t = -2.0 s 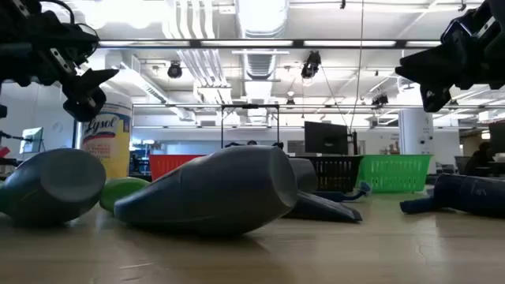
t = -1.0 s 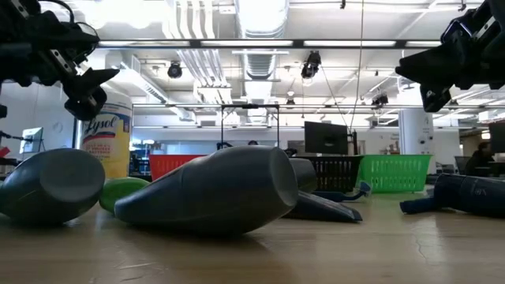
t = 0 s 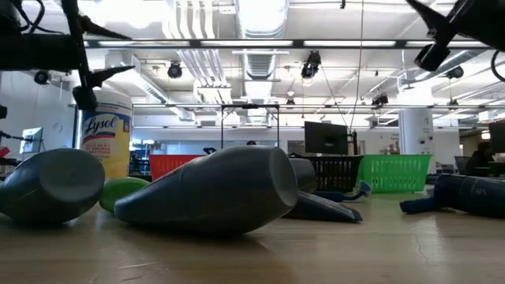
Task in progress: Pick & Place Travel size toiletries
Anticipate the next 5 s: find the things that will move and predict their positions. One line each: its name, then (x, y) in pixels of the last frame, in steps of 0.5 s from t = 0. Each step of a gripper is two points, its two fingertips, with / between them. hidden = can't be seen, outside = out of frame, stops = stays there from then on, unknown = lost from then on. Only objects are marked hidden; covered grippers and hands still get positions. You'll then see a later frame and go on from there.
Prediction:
green travel bottle: hidden hidden hidden hidden hidden hidden hidden (421, 92) (383, 103) (332, 119) hidden
robot's left gripper: (136, 69)/(135, 43) (144, 51)/(138, 24) (143, 48)/(136, 20) (143, 58)/(136, 28) (138, 79)/(132, 49) (138, 79)/(132, 49) (139, 81)/(135, 51) (140, 88)/(139, 59) stops
robot's right gripper: outside (386, 25)/(383, 39) outside outside outside outside outside (417, 100)/(428, 108) (376, 106)/(385, 114) (325, 124)/(334, 133) (305, 143)/(320, 155)

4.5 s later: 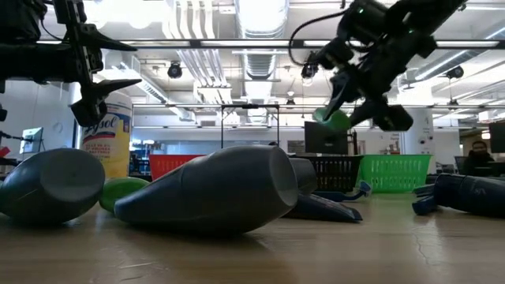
dark navy toiletry tube: (478, 195) (478, 195) (478, 195) (478, 195) (478, 195) (483, 194) (467, 115) (392, 97) (376, 159) hidden hidden
robot's left gripper: (140, 90)/(139, 61) (140, 90)/(140, 61) (140, 90)/(139, 61) (140, 91)/(139, 62) (136, 97)/(137, 68) (135, 103)/(136, 74) stops
robot's right gripper: (325, 124)/(334, 133) (305, 143)/(320, 155) (330, 109)/(353, 132) (493, 125)/(502, 147) (497, 171)/(491, 185) (498, 221)/(501, 216) (457, 123)/(460, 126) (373, 99)/(379, 102) (364, 145)/(378, 150) (361, 126)/(380, 136) (356, 118)/(365, 134)

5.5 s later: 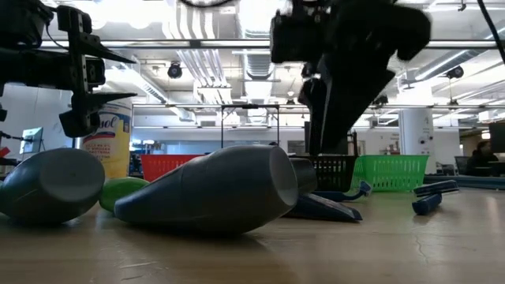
dark navy toiletry tube: (306, 205) (306, 205) (259, 200) (238, 206) (217, 211) (248, 192) (306, 148) (365, 104) (382, 171) stops
dark grey bottle: (213, 192) (213, 192) (213, 192) (190, 193) (166, 195) stops
dark grey bottle: (50, 187) (50, 187) (50, 187) (49, 187) (48, 187) (45, 187) (38, 187) (31, 188) stops
green travel bottle: (126, 195) (126, 195) (126, 195) hidden hidden hidden hidden (98, 193) stops
robot's left gripper: (133, 104)/(136, 74) (132, 109)/(135, 80) (129, 107)/(131, 77) (126, 108)/(128, 77) (125, 110)/(127, 79) (125, 110)/(127, 80) (124, 111)/(126, 80) (124, 111)/(126, 81) (123, 111)/(127, 80) (125, 113)/(129, 82) (116, 116)/(118, 85)
robot's right gripper: (327, 148)/(315, 154) (311, 176)/(307, 185) (234, 206)/(245, 202) (188, 154)/(206, 160) (152, 204)/(201, 213) (169, 187)/(180, 190) (290, 81)/(296, 83) (356, 116)/(362, 116) (363, 145)/(380, 144) (322, 93)/(341, 109) outside

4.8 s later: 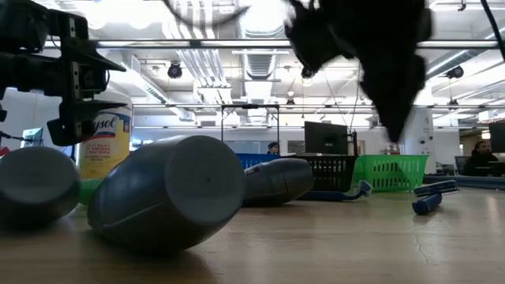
dark grey bottle: hidden hidden hidden hidden hidden hidden (343, 28) (251, 1) hidden hidden hidden
robot's left gripper: (121, 114)/(124, 83) (113, 118)/(116, 86) (109, 116)/(110, 83) (107, 116)/(108, 82) (108, 117)/(109, 83) (122, 65)/(108, 29) (139, 30)/(116, 3) (173, 16)/(150, 11) outside outside outside
robot's right gripper: (393, 125)/(401, 142) outside outside outside outside outside (316, 10)/(339, 53) outside outside outside outside

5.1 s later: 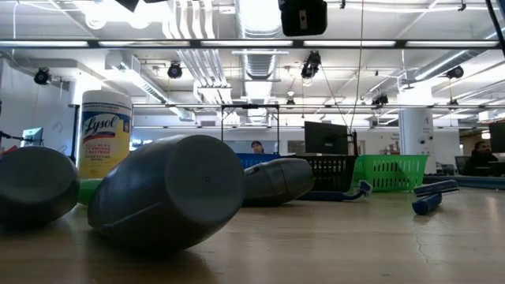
dark grey bottle: hidden hidden hidden hidden hidden hidden hidden (251, 0) (260, 9) (266, 20) (264, 31)
robot's left gripper: outside outside outside outside outside outside outside outside (257, 14)/(249, 16) stops
robot's right gripper: outside outside outside outside outside outside outside outside outside/(287, 6) outside/(281, 20) outside/(278, 31)

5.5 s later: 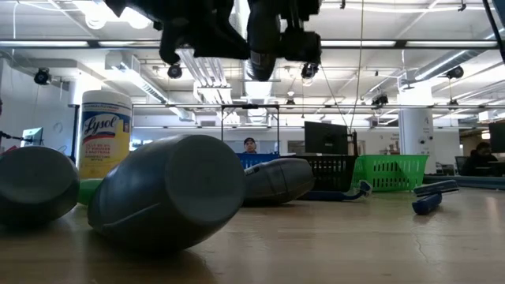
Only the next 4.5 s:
dark grey bottle: (263, 41) (248, 103) hidden hidden hidden hidden hidden hidden hidden hidden
robot's left gripper: (252, 49)/(249, 52) (236, 88)/(234, 91) (222, 106)/(220, 109) (152, 123)/(149, 125) (132, 152)/(122, 155) (166, 151)/(158, 153) (181, 104)/(173, 104) (161, 78)/(151, 73) (144, 71)/(133, 61) (143, 74)/(132, 64)
robot's right gripper: (264, 29)/(274, 62) (253, 98)/(261, 118) (268, 98)/(278, 118) (292, 65)/(300, 87) (292, 64)/(302, 85) (290, 65)/(301, 84) (306, 69)/(308, 88) (309, 97)/(297, 122) (287, 155)/(282, 162) (269, 188)/(265, 186)

